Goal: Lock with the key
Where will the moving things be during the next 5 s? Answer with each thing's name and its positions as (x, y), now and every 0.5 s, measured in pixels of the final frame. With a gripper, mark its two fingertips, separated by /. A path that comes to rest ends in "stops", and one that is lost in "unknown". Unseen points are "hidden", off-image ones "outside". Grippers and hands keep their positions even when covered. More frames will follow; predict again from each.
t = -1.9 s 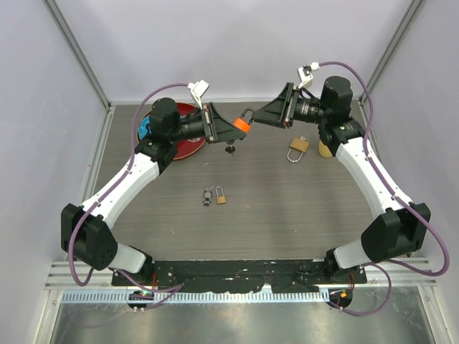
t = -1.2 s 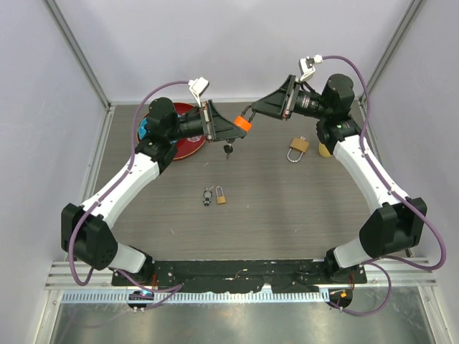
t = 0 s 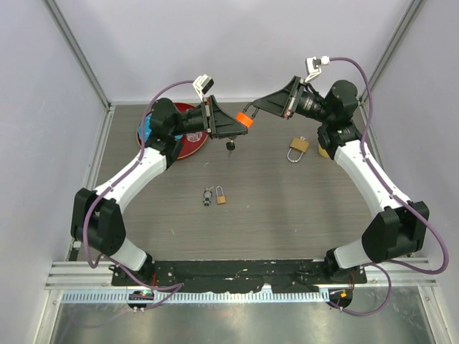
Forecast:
orange and black padlock: (245, 118) (243, 124) (243, 124) (243, 124) (242, 124) (243, 125) (244, 124) (246, 124) (248, 126) (251, 131) (251, 132)
black-headed keys on ring: (231, 145) (234, 150) (236, 151) (237, 152) (237, 153) (236, 153) (237, 152) (239, 152) (240, 154) (241, 158) (241, 158)
robot's left gripper: (248, 129)/(247, 128) (247, 135)/(247, 134) (248, 139)/(248, 138) (248, 139)/(249, 137) (246, 136)/(247, 135) (247, 137)/(247, 136) (248, 137)/(248, 135) (249, 136)/(250, 134) (250, 137)/(250, 136) (251, 143)/(252, 142) (255, 140)/(255, 138)
robot's right gripper: (253, 104)/(253, 104) (246, 110)/(246, 111) (246, 116)/(247, 116) (248, 116)/(250, 116) (256, 103)/(258, 108) (246, 106)/(247, 109) (242, 108)/(242, 109) (243, 109)/(243, 109) (244, 112)/(245, 113) (245, 121)/(245, 121) (247, 120)/(248, 120)

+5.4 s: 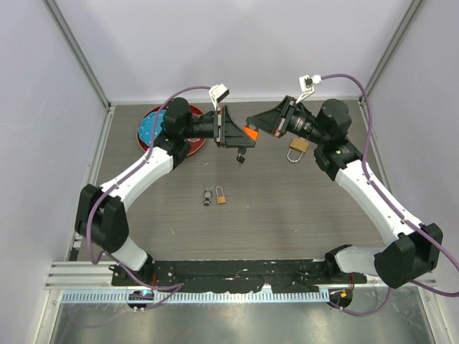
orange and black padlock: (251, 131) (247, 127) (242, 130) (240, 129) (243, 123) (243, 118) (243, 118) (245, 114) (243, 142) (240, 189) (242, 191)
black-headed keys on ring: (241, 156) (239, 154) (236, 152) (236, 152) (238, 146) (243, 148) (242, 149) (249, 177) (239, 185) (230, 194) (230, 196)
robot's left gripper: (254, 141)/(254, 140) (251, 136)/(251, 135) (247, 131)/(248, 130) (232, 118)/(233, 114) (240, 137)/(243, 135) (245, 149)/(245, 148) (244, 151)/(244, 151) (245, 174)/(245, 174) (237, 180)/(237, 180) (229, 188)/(229, 188) (229, 188)/(230, 188)
robot's right gripper: (247, 121)/(247, 121) (241, 120)/(242, 120) (239, 116)/(239, 116) (235, 124)/(236, 124) (238, 115)/(239, 115) (239, 109)/(240, 110) (240, 108)/(240, 109) (241, 105)/(242, 105) (243, 140)/(244, 140) (236, 183)/(237, 184) (235, 187)/(240, 189)

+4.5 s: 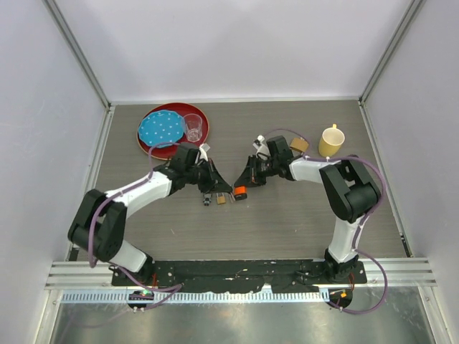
large brass padlock: (298, 149) (298, 149) (298, 149) (298, 149) (298, 149) (298, 150) (288, 166) (283, 191) (281, 189) stops
robot's left gripper: (229, 189)/(230, 188) (229, 189)/(229, 189) (222, 193)/(234, 189) (226, 173)/(239, 167) (224, 170)/(236, 164) (221, 174)/(234, 168) (221, 174)/(234, 168) (226, 175)/(238, 169) (238, 171)/(250, 166) (254, 171)/(265, 166) (267, 178)/(276, 173)
robot's right gripper: (236, 185)/(237, 185) (234, 187)/(240, 189) (235, 176)/(249, 179) (260, 141)/(277, 142) (278, 160)/(294, 160) (280, 159)/(294, 160) (268, 175)/(281, 175) (277, 192)/(293, 192) (277, 188)/(292, 192) (286, 181)/(298, 187) (287, 188)/(295, 193)

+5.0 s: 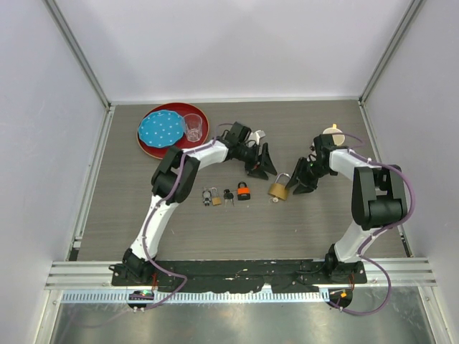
large brass padlock: (280, 188) (280, 187) (279, 183) (280, 169) (266, 133) (251, 152) (248, 153) (245, 149) (242, 121) (246, 99) (248, 101)
robot's left gripper: (268, 178)/(276, 173) (275, 182)/(281, 178) (280, 178)/(280, 178) (284, 162)/(284, 161) (269, 125)/(269, 125) (255, 148)/(255, 148) (254, 149)/(254, 149) (249, 145)/(251, 144) (218, 100)/(230, 105) (221, 87)/(233, 93) (237, 95)/(245, 100)
robot's right gripper: (287, 188)/(295, 193) (287, 183)/(290, 185) (286, 182)/(288, 183) (290, 151)/(301, 159) (288, 124)/(298, 132) (259, 132)/(265, 136) (258, 145)/(261, 147) (252, 143)/(253, 143) (250, 110)/(251, 111) (262, 87)/(262, 89) (263, 91)/(263, 93)

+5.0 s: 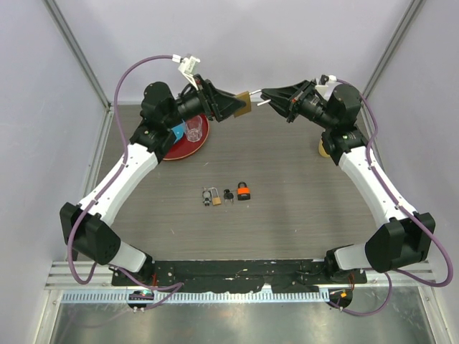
large brass padlock: (248, 102) (248, 103) (249, 102) (248, 99) (248, 99) (248, 100) (248, 102) (244, 104) (231, 105) (227, 126) (227, 130)
robot's left gripper: (237, 97)/(245, 101) (239, 104)/(244, 107) (242, 107)/(245, 109) (244, 109)/(248, 111) (242, 105)/(249, 109) (242, 105)/(247, 108) (244, 107)/(246, 108) (239, 110)/(241, 110) (225, 109)/(226, 108) (218, 132)/(219, 129) (218, 135)/(219, 132)
robot's right gripper: (263, 91)/(263, 93) (263, 91)/(263, 93) (264, 89)/(263, 91) (265, 85)/(264, 88) (265, 86)/(264, 88) (265, 87)/(264, 89) (265, 87)/(264, 89) (262, 94)/(261, 96) (260, 100)/(263, 115) (248, 109)/(254, 117) (240, 124)/(246, 129)

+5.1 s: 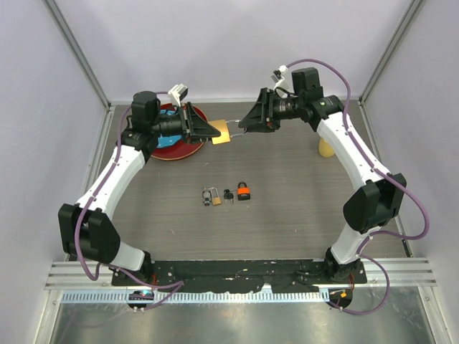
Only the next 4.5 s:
large brass padlock: (227, 130) (226, 127) (225, 125) (225, 122) (228, 122) (233, 125) (239, 128) (245, 132) stops
robot's left gripper: (218, 135)/(219, 132) (217, 135)/(218, 132) (218, 131)/(219, 128) (219, 125)/(219, 122) (224, 128)/(224, 125) (227, 125)/(227, 122) (235, 127)/(236, 125) (241, 134)/(243, 132) (244, 129)/(246, 127) (242, 133)/(244, 131)
robot's right gripper: (240, 125)/(245, 130) (238, 127)/(238, 127) (238, 125)/(240, 126) (239, 119)/(241, 120) (242, 122)/(244, 122) (244, 120)/(247, 121) (251, 124)/(254, 124) (255, 134)/(258, 134) (258, 128)/(261, 128) (255, 133)/(258, 133)

